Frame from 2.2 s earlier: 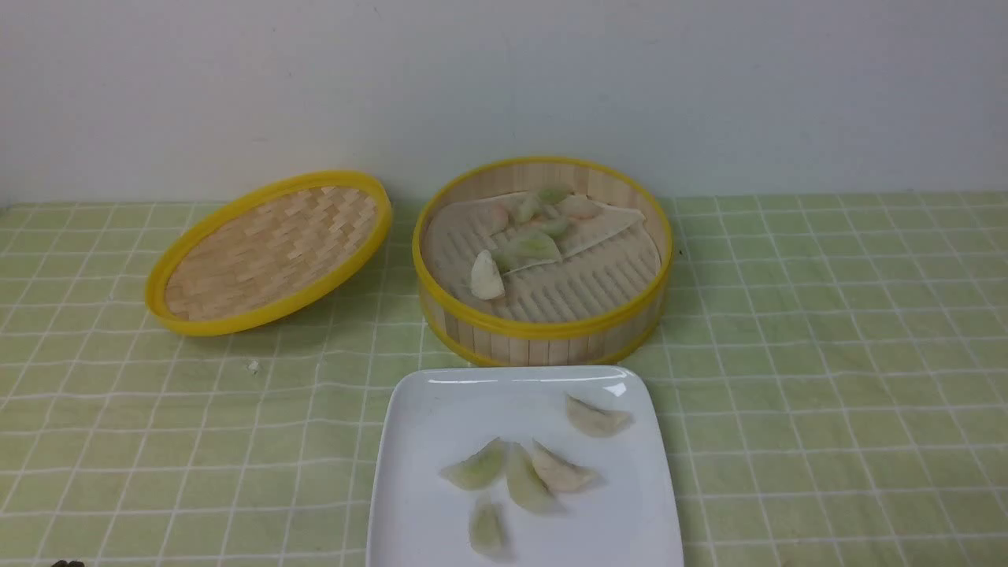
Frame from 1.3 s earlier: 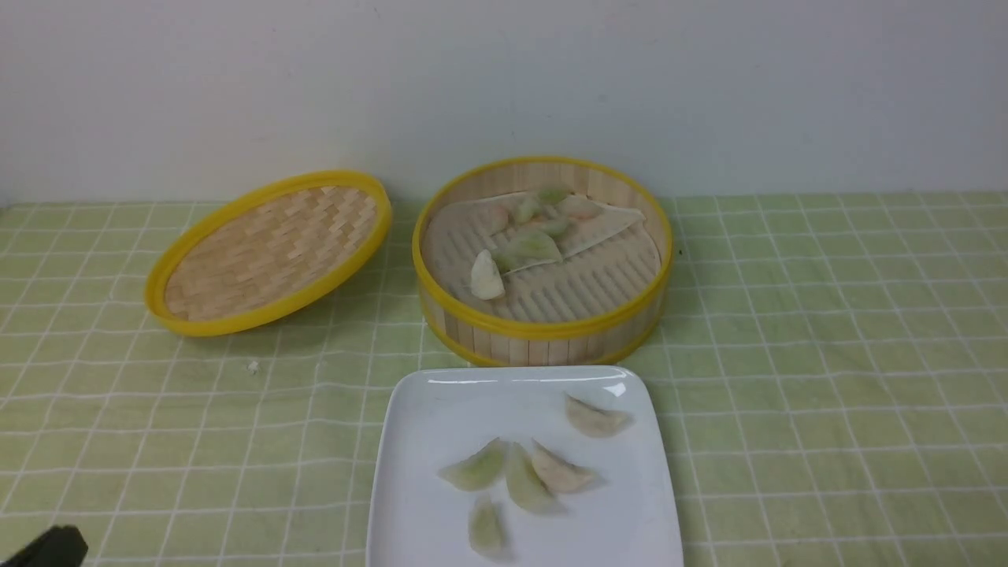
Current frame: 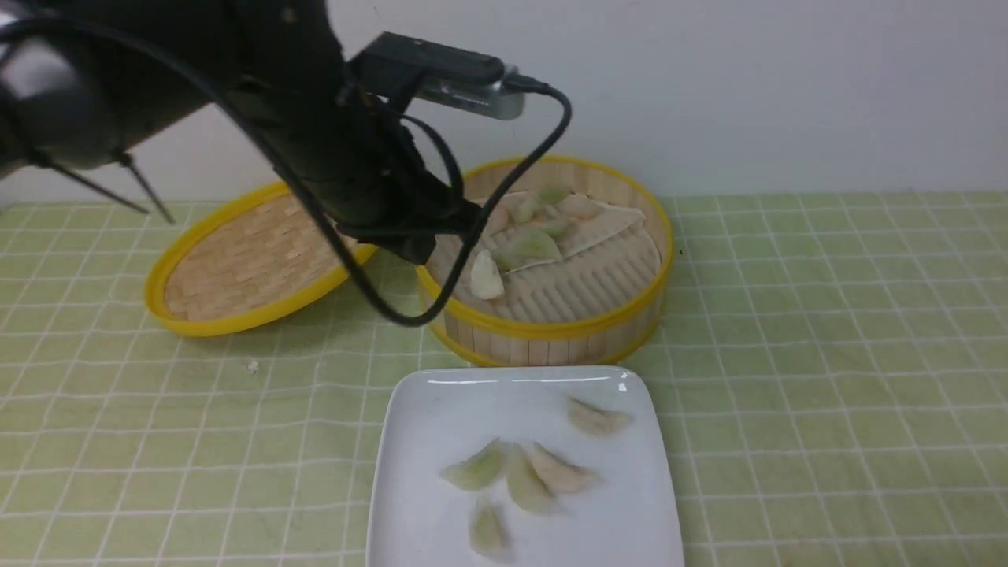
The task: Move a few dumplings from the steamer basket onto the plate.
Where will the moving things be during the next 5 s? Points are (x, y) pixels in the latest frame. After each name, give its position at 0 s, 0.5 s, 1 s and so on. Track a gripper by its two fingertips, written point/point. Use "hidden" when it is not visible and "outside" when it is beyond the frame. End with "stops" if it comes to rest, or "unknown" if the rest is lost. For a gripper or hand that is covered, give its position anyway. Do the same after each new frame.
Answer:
white dumpling: (487, 277) hidden hidden hidden hidden (486, 402) stops
green dumpling: (506, 257) hidden hidden hidden hidden hidden (501, 261) (501, 261) (493, 256) (478, 304) (470, 446)
robot's left gripper: (422, 249)/(422, 249) (487, 239)/(494, 242) (467, 264)/(508, 285) (449, 222)/(476, 234) (466, 408)/(493, 422) (475, 364)/(523, 395) (474, 189)/(510, 207) (481, 243)/(508, 259) (469, 190)/(482, 195) (494, 429)/(507, 437) (553, 520)/(569, 535)

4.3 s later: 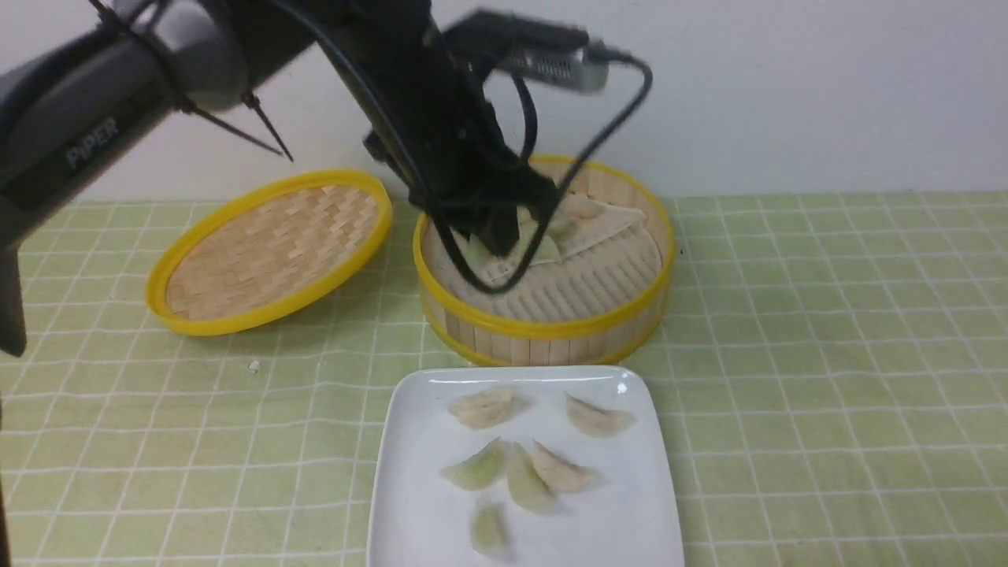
green dumpling: (482, 247) (473, 389) (465, 531) (463, 559) stops
green dumpling: (539, 247) hidden hidden (539, 247) hidden hidden hidden hidden (584, 402) (571, 520) (551, 534)
robot's left gripper: (489, 239)/(503, 245) (543, 516)/(556, 527) (563, 441)/(608, 489) (529, 200)/(529, 200) (523, 225)/(547, 246) (529, 244)/(539, 252) (534, 184)/(546, 192) (513, 90)/(530, 97) (567, 423)/(583, 435) (566, 488)/(598, 516) (568, 351)/(569, 351)

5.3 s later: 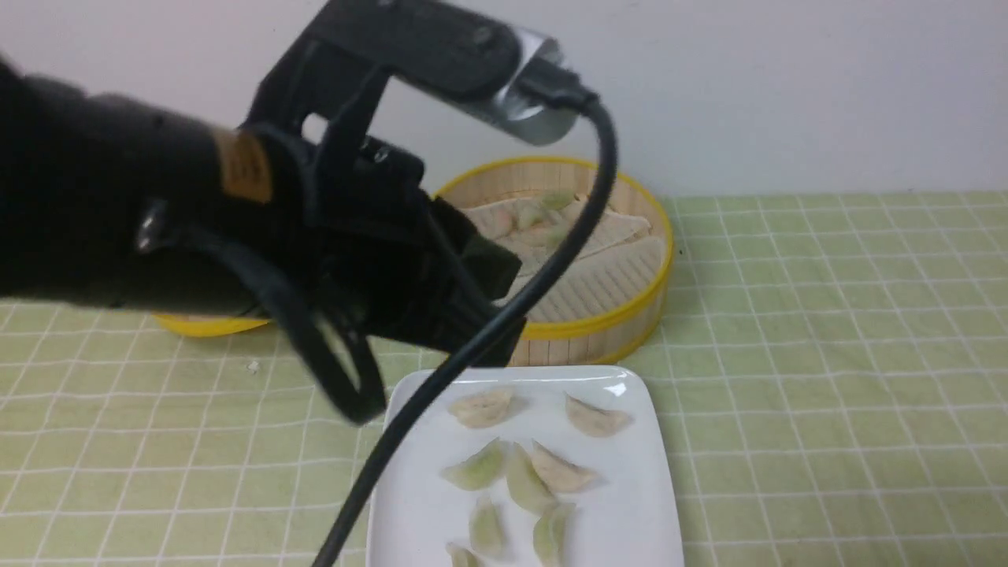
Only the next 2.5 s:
robot's left gripper: (509, 275)/(509, 275) (338, 305)/(338, 305) outside outside outside outside

